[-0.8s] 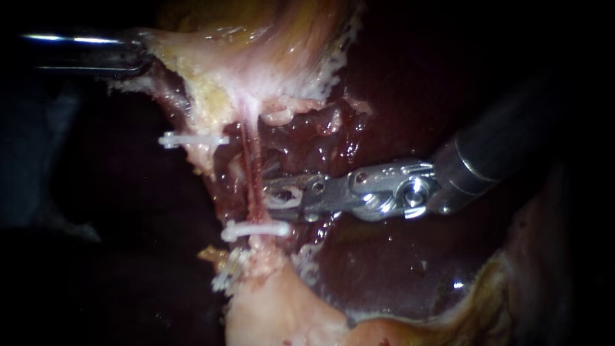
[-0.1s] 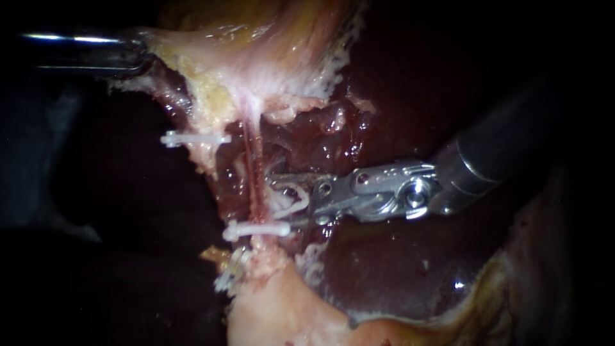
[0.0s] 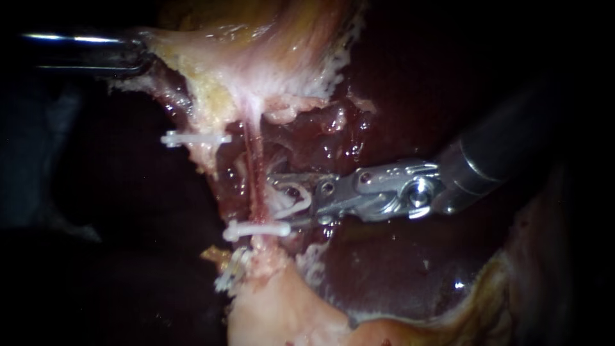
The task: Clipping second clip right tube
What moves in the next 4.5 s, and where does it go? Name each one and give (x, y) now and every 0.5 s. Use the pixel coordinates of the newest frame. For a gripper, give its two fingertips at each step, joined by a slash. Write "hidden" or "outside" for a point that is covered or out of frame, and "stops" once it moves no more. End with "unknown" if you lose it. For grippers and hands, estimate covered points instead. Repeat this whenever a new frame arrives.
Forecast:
white surgical clip: (289, 200) (321, 189) (338, 210) (328, 198) (301, 206) (274, 214) (248, 222) (246, 234) (244, 245) (242, 255)
right gripper: (264, 180)/(271, 227) (295, 169)/(287, 217) (306, 193)/(305, 240) (296, 181)/(288, 230) (269, 188)/(262, 236) (243, 195)/(235, 243) (216, 203)/(209, 249) (212, 220)/(207, 258) (207, 236)/(206, 266) (204, 250)/(205, 273)

